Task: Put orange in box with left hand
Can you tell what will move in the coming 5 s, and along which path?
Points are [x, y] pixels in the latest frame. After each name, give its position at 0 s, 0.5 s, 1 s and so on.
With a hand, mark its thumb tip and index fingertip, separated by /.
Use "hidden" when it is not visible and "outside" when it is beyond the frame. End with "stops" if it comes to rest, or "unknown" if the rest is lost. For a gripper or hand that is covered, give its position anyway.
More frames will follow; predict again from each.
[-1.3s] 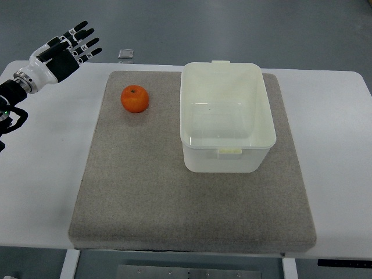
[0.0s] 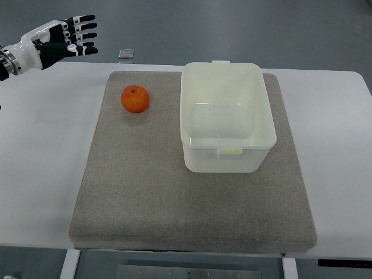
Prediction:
orange: [135, 99] [135, 99] [135, 99] [135, 99] [132, 93] [130, 72] [145, 49] [200, 65] [221, 96] [227, 105] [233, 106]
left robot hand: [96, 51]/[94, 17] [109, 73]/[115, 40] [122, 96]/[136, 62] [132, 115]/[152, 84] [131, 110]/[147, 88] [129, 90]/[146, 66] [143, 70]/[165, 42] [195, 88]/[223, 61] [213, 115]/[242, 93] [213, 112]/[243, 85] [213, 100]/[243, 64]

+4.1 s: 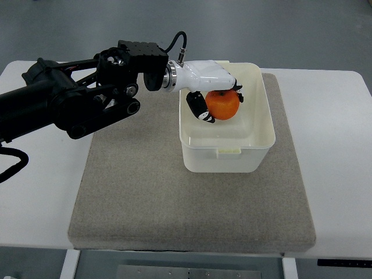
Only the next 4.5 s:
orange: [222, 103] [228, 105] [234, 107] [240, 108] [240, 111] stops
left robot hand: [214, 121]/[242, 101] [213, 109]/[243, 80] [212, 97]/[243, 59] [211, 85]/[242, 39] [177, 65]/[189, 28] [143, 45]/[136, 17] [113, 46]/[118, 21] [82, 46]/[100, 24] [77, 43]/[96, 21] [76, 42]/[96, 20]

